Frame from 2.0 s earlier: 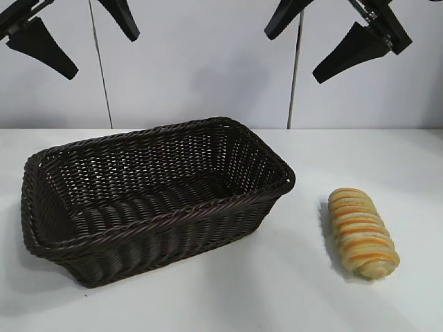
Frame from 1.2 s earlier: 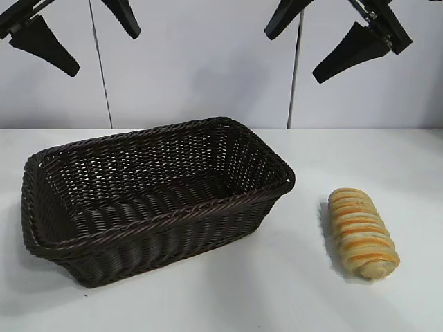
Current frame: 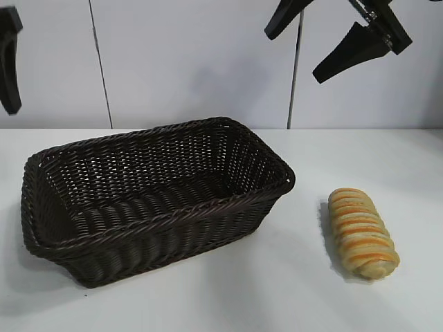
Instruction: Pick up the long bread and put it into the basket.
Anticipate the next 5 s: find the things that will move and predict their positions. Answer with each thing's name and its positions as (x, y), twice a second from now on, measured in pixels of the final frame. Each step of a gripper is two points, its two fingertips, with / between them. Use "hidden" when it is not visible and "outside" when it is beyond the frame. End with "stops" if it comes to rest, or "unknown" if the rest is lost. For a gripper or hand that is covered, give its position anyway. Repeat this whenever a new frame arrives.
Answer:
dark wicker basket: (155, 199) (155, 199) (155, 199) (155, 200) (151, 179) (146, 168) (141, 175) (136, 181) (134, 183) stops
left gripper: (0, 121)/(14, 112) (0, 171)/(53, 156) (5, 226)/(75, 200) (38, 233)/(73, 220) (46, 196)/(62, 190) (45, 178)/(59, 173) (46, 182)/(60, 177) (48, 186)/(61, 181) (48, 189)/(61, 184) (48, 192)/(61, 187) (47, 195)/(60, 190)

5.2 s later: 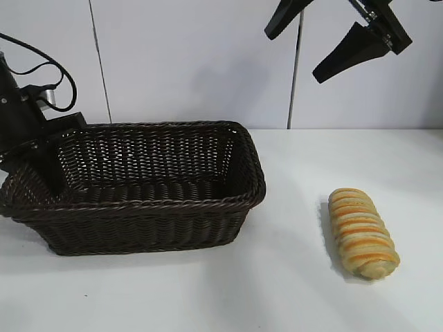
left gripper: (47, 196)/(60, 191) (20, 136)/(59, 130) (0, 91)/(57, 83) outside outside outside outside outside outside outside outside
right gripper: (269, 37)/(316, 80) (267, 34)/(314, 78) (266, 33)/(313, 77) (266, 33)/(313, 76) (266, 32)/(313, 75) (266, 31)/(312, 74) (266, 32)/(313, 75) (274, 31)/(322, 71) (283, 29)/(334, 66) (373, 27)/(425, 40) (384, 122)/(441, 129)

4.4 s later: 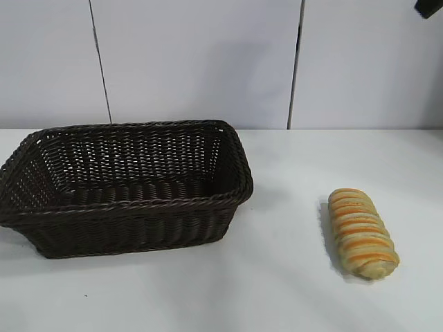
long striped bread: (362, 234) (362, 234) (362, 234) (362, 234) (360, 233) (361, 233) (361, 132) (357, 52) (250, 22) (152, 42) (144, 152)
right gripper: (370, 0)/(421, 15) (381, 95)/(436, 104) (376, 164)/(437, 168) (343, 209)/(403, 220) (333, 223)/(389, 235) (347, 225)/(373, 228) (346, 125)/(367, 127) (337, 45)/(362, 46) (228, 8)/(252, 10) (132, 28)/(156, 30) (133, 143)/(152, 144)

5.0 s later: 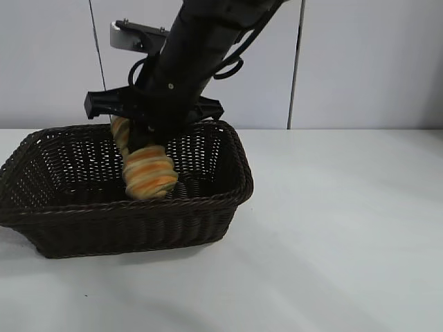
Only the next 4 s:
long striped bread: (143, 161) (118, 176) (117, 180) stops
right gripper: (133, 152)/(152, 154) (108, 156)/(169, 152) (126, 65)/(190, 67) (138, 0)/(206, 6) outside outside outside outside outside

